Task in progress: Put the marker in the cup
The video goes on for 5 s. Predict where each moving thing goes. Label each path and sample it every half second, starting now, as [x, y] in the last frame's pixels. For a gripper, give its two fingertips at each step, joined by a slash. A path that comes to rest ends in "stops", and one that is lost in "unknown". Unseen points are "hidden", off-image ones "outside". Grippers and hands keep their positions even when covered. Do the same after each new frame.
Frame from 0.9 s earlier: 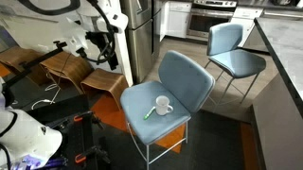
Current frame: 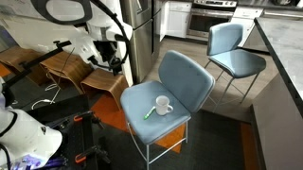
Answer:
green and white marker: [150, 113] [150, 113] [150, 113] [150, 113] [150, 113] [150, 113] [150, 113] [149, 112] [147, 108] [146, 104] [148, 102]
gripper: [117, 74]/[106, 62] [132, 87]/[121, 78] [138, 101]/[128, 94] [144, 108]/[134, 101] [148, 112]/[139, 105] [150, 115]/[141, 108] [148, 117]/[143, 113] [147, 116]/[145, 115] [144, 113]/[142, 112] [144, 109]/[142, 107] [149, 107]/[147, 106]

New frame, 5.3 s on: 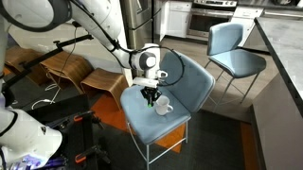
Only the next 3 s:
green and white marker: [150, 101] [155, 102] [157, 100] [160, 103] stops
gripper: [152, 106]/[150, 105] [158, 107]/[155, 106] [161, 104]/[157, 105] [166, 101]/[155, 103] [162, 95]/[149, 92] [160, 87]/[149, 81] [159, 85]/[148, 79]

